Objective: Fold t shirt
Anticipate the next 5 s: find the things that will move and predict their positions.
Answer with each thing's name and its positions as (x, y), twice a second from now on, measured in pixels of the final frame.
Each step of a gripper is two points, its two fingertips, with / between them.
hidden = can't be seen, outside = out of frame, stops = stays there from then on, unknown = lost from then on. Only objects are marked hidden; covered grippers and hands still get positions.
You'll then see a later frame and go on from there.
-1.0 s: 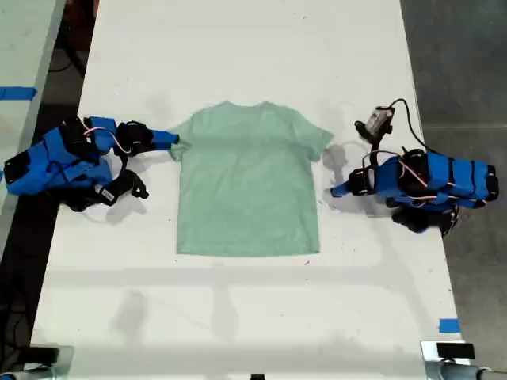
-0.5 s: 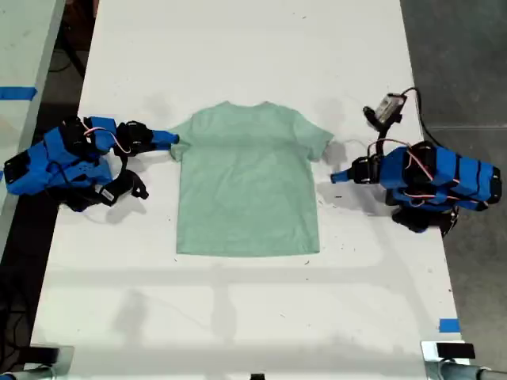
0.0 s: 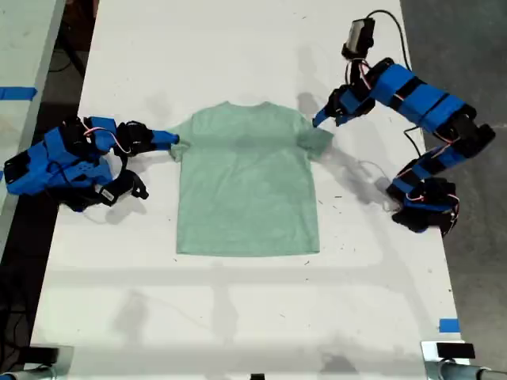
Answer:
mint green t-shirt: (248, 177) (248, 177) (260, 176) (258, 178) stops
robot's right gripper: (333, 118)/(348, 119) (338, 130)/(354, 131) (342, 134)/(344, 134) (298, 122)/(299, 122) (271, 150)/(285, 145) (328, 132)/(329, 132) (332, 187)/(333, 187) stops

